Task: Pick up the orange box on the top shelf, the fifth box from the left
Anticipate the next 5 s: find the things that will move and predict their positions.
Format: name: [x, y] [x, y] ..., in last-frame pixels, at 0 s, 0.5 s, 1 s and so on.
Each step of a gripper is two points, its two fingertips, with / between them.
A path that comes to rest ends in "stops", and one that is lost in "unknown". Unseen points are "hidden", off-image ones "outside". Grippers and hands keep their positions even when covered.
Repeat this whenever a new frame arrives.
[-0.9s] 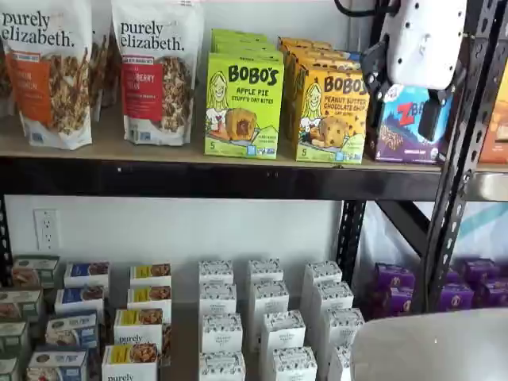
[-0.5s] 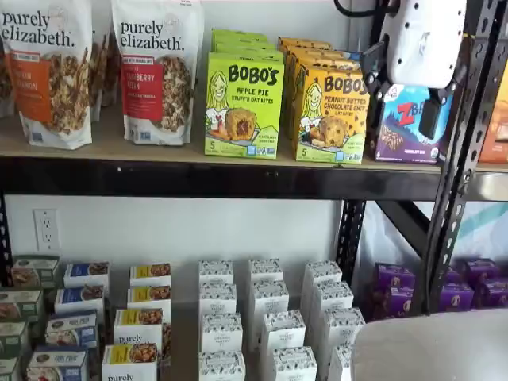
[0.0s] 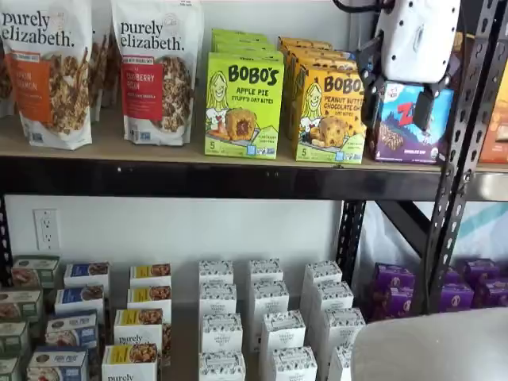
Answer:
white gripper with black fingers: [367, 123]/[422, 130] [353, 109]/[404, 116] [339, 95]/[387, 102] [335, 90]/[382, 96] [335, 85]/[382, 90] [339, 83]/[386, 86] [337, 82]/[385, 85] [332, 83]/[379, 86] [329, 84]/[376, 87] [327, 82]/[374, 86] [325, 82]/[371, 87]

